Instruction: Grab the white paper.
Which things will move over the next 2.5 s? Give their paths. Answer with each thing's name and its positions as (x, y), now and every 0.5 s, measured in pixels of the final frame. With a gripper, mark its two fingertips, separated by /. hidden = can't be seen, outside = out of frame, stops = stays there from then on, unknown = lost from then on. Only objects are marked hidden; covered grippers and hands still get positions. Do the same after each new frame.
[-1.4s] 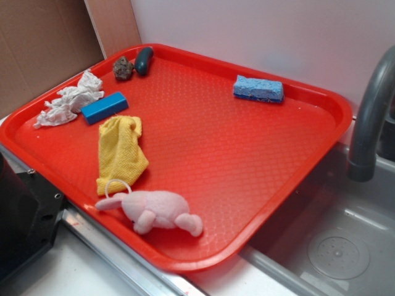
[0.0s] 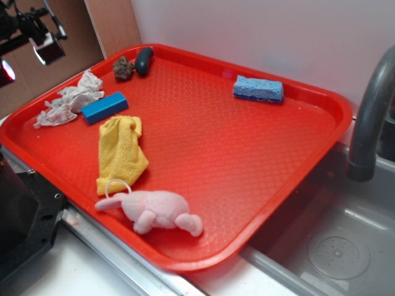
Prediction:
crumpled white paper: (70, 101) (70, 101) (77, 104) (82, 89) (101, 44) (157, 18)
robot's right gripper: (15, 77)/(56, 59) (46, 100)/(85, 82) (68, 114)/(101, 101) (70, 83)/(87, 81) (88, 39)/(101, 41) (147, 4)/(159, 7)

